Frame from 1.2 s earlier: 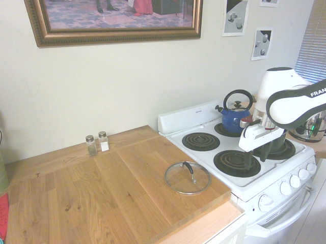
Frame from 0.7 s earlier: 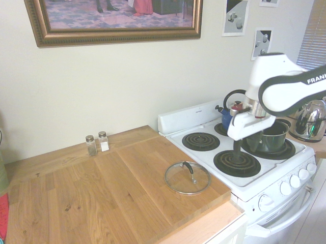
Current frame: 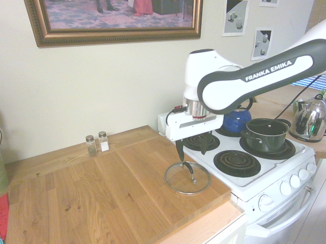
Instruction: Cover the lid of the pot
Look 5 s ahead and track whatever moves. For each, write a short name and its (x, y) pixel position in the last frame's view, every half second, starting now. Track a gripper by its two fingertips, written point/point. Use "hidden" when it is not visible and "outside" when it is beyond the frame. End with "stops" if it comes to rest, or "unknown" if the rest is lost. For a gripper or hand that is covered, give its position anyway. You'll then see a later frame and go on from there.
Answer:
glass lid with black handle: (187, 177) (187, 177) (187, 177) (187, 177) (195, 164) (204, 149) (219, 131) (249, 111) (266, 110) (267, 115) (266, 119)
robot gripper: (182, 162)/(203, 155) (183, 175)/(203, 167) (185, 177)/(204, 170) (191, 178)/(200, 173) (199, 163)/(206, 159) (207, 147)/(212, 145) (221, 127)/(226, 126) (250, 107)/(255, 107) (266, 106)/(269, 105) (268, 111)/(271, 110) (267, 117)/(271, 117)

